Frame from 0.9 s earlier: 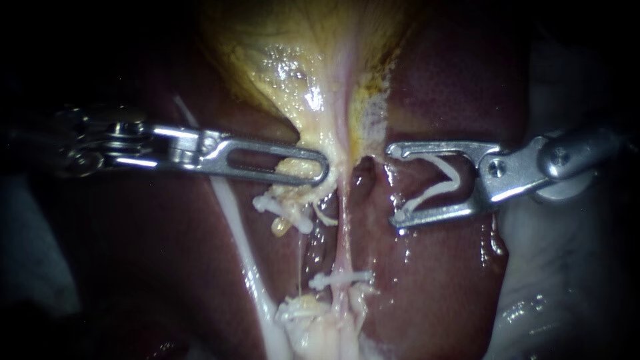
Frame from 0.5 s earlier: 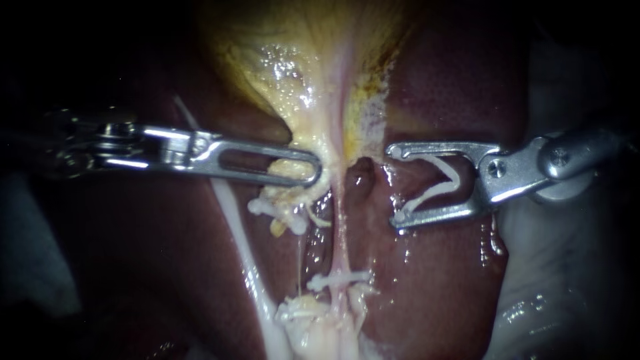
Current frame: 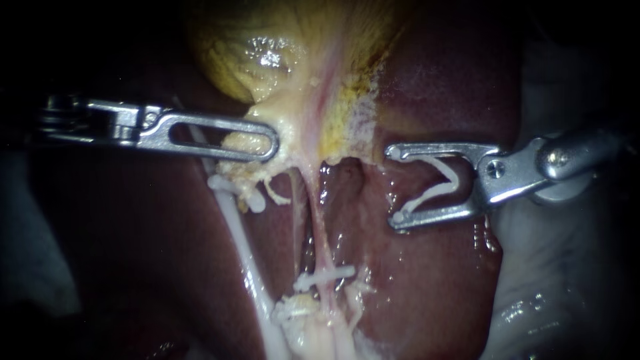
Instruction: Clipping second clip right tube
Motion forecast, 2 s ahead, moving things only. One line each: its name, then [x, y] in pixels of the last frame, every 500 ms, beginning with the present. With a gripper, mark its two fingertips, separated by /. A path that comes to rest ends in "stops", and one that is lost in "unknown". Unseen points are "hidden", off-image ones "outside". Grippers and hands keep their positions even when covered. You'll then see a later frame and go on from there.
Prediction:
white surgical clip: [427, 186] [388, 225] [343, 254] [325, 276] [310, 268]
right gripper: [386, 152]/[391, 223] [353, 198]/[355, 262] [318, 228]/[310, 285] [295, 255]/[293, 304] [274, 264]/[274, 274]

